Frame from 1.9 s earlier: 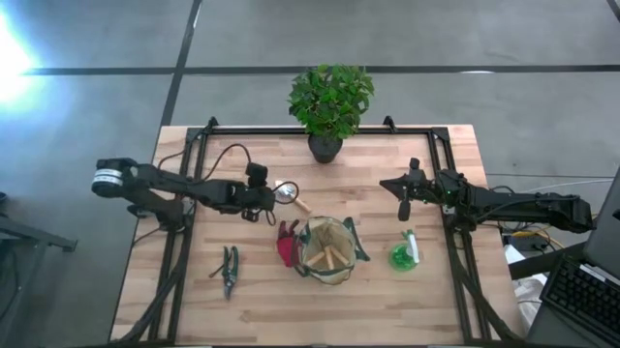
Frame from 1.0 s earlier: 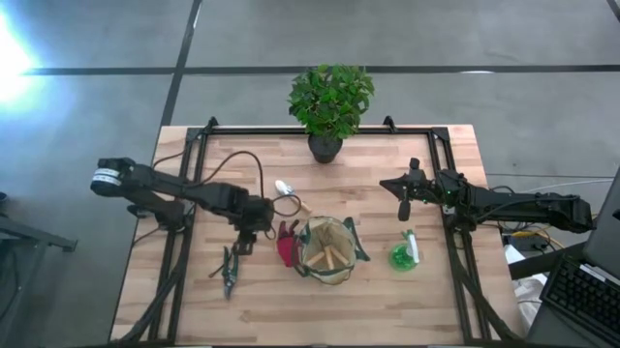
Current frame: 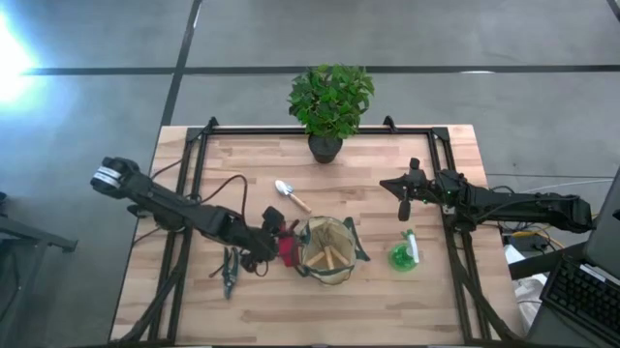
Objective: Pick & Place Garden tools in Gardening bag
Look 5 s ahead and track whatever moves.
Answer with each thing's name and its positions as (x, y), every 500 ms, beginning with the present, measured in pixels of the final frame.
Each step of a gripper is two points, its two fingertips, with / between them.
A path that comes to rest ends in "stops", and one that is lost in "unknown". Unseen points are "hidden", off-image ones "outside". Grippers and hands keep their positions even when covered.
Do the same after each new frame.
robot's left gripper: (286, 239)/(278, 252) (290, 242)/(279, 257) (294, 235)/(284, 248) (293, 234)/(284, 248) (288, 231)/(279, 245) (286, 229)/(279, 246) (281, 215)/(278, 235) (276, 197)/(279, 217) (273, 192)/(277, 211) (272, 183)/(276, 202) (272, 182)/(276, 201)
robot's right gripper: (379, 182)/(379, 182) (379, 182)/(379, 182) (379, 182)/(379, 182) (379, 182)/(379, 182) (379, 182)/(379, 182) (379, 182)/(379, 182) (379, 180)/(379, 180) (392, 195)/(392, 195) (420, 229)/(420, 228) (420, 245)/(423, 243) (414, 244)/(422, 239)

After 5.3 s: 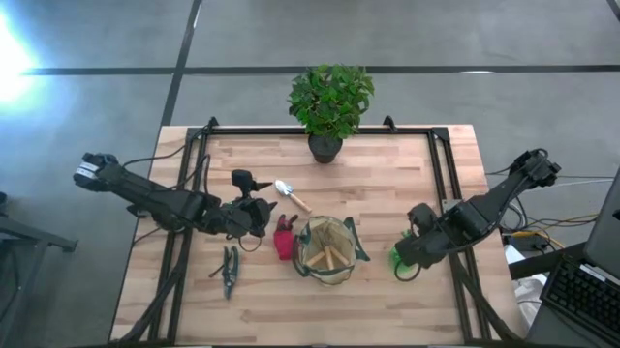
green spray bottle: (404, 253) (405, 252) (406, 251) (400, 245) (366, 227) (338, 223) (322, 224) (319, 224) (321, 223) (326, 223) (331, 219)
beige and green gardening bag: (328, 250) (328, 250) (328, 250) (328, 250) (328, 250) (327, 249) (324, 246) (324, 243) (325, 243) (327, 240) (329, 236)
robot's left gripper: (272, 182)/(277, 201) (272, 182)/(277, 201) (272, 182)/(277, 201) (273, 182)/(278, 200) (275, 185)/(279, 204) (276, 187)/(280, 207) (270, 189)/(273, 208) (276, 201)/(276, 221) (287, 220)/(284, 239) (299, 227)/(294, 247) (301, 230)/(295, 249)
robot's right gripper: (411, 246)/(419, 242) (409, 248)/(415, 244) (414, 244)/(420, 241) (413, 244)/(415, 243) (380, 220)/(382, 219) (354, 223)/(356, 222) (334, 222)/(336, 221) (328, 216)/(330, 215) (329, 214)/(331, 213) (330, 212)/(333, 211) (331, 205)/(334, 204)

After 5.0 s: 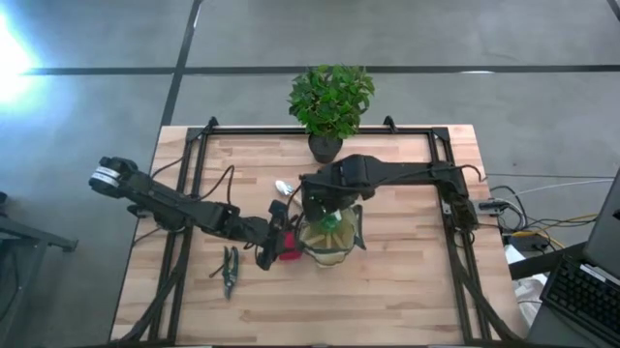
robot's left gripper: (301, 230)/(295, 249) (301, 230)/(295, 249) (301, 230)/(295, 249) (300, 231)/(294, 249) (300, 230)/(294, 249) (300, 230)/(295, 249) (301, 230)/(296, 250) (301, 230)/(296, 249) (291, 224)/(287, 243) (282, 220)/(278, 240) (251, 222)/(245, 240)
robot's right gripper: (331, 205)/(334, 204) (336, 211)/(338, 210) (329, 212)/(336, 209) (330, 218)/(336, 215) (337, 223)/(339, 221) (345, 225)/(345, 225) (329, 236)/(329, 236) (322, 234)/(322, 234) (352, 238)/(352, 238) (362, 244)/(362, 244) (376, 251)/(376, 251)

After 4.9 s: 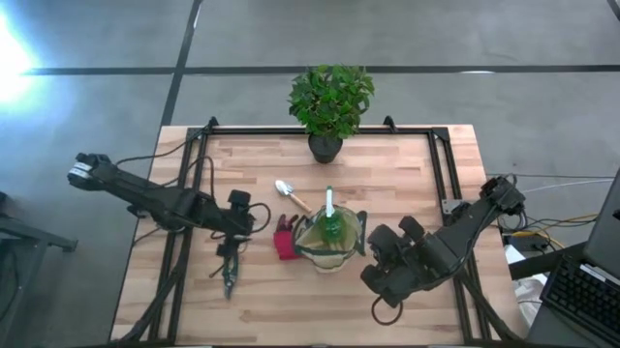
red gardening gloves: (287, 239) (287, 239) (286, 239) (285, 239) (286, 239) (287, 239) (288, 240) (284, 233) (280, 227) (275, 227) (281, 247)
robot's left gripper: (255, 220)/(250, 239) (248, 224)/(239, 240) (273, 227)/(261, 239) (280, 228)/(267, 236) (285, 237)/(274, 244) (290, 240)/(281, 246) (285, 241)/(283, 242) (282, 237)/(281, 238) (276, 227)/(275, 229) (270, 226)/(269, 229) (278, 246)/(277, 249)

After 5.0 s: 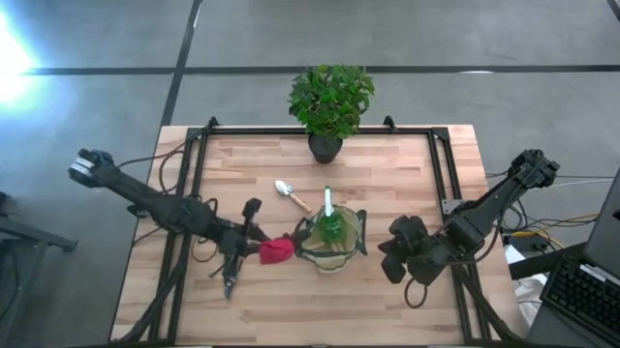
red gardening gloves: (281, 247) (302, 238) (321, 231) (327, 237) (331, 242) (332, 243) (335, 245) stops
robot's left gripper: (278, 246)/(277, 249) (304, 241)/(303, 244) (319, 235)/(319, 238) (321, 246)/(321, 248) (327, 244)/(327, 246) (327, 246)/(325, 253) (328, 240)/(322, 258) (322, 236)/(315, 255) (275, 230)/(268, 248) (240, 243)/(232, 260) (231, 248)/(231, 262)

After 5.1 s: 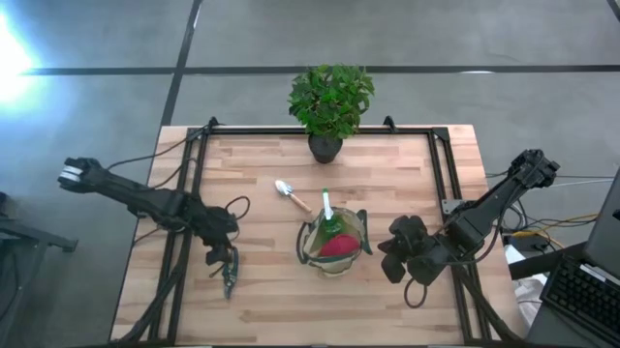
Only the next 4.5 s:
dark green pruning shears: (230, 272) (230, 272) (230, 272) (230, 272) (230, 276) (235, 276) (243, 275) (247, 275) (238, 280) (230, 285)
robot's left gripper: (232, 249)/(232, 262) (240, 239)/(242, 253) (239, 237)/(243, 250) (231, 245)/(237, 257) (233, 252)/(239, 264) (237, 261)/(242, 273) (242, 260)/(249, 272) (244, 259)/(246, 268) (245, 266)/(243, 274) (236, 265)/(232, 278)

